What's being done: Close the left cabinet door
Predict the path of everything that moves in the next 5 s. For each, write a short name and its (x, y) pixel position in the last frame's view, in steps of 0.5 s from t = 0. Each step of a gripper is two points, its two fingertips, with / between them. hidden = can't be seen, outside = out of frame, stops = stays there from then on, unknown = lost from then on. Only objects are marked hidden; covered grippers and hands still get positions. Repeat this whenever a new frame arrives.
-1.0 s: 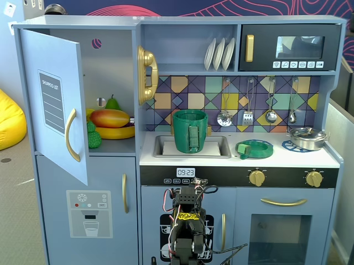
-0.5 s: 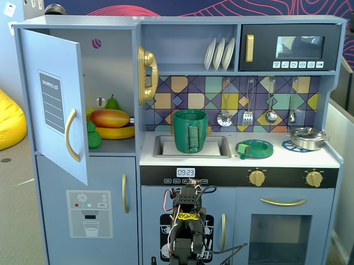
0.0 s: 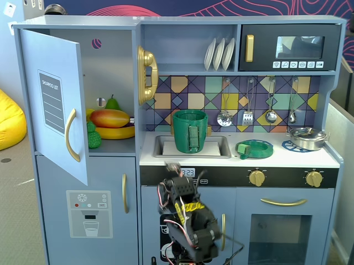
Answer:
blue cabinet door with shopping list: (55, 100) (55, 100) (55, 100) (55, 100) (56, 100) (69, 97) (78, 93) stops
gripper: (172, 217)/(172, 217) (122, 165)/(122, 165) (97, 136)/(96, 136) (65, 132)/(65, 132) (57, 132)/(57, 132) (83, 119)/(83, 119) (119, 108)/(119, 108) (127, 108)/(127, 108) (170, 151)/(170, 151) (194, 216)/(194, 216) (194, 239)/(194, 239)

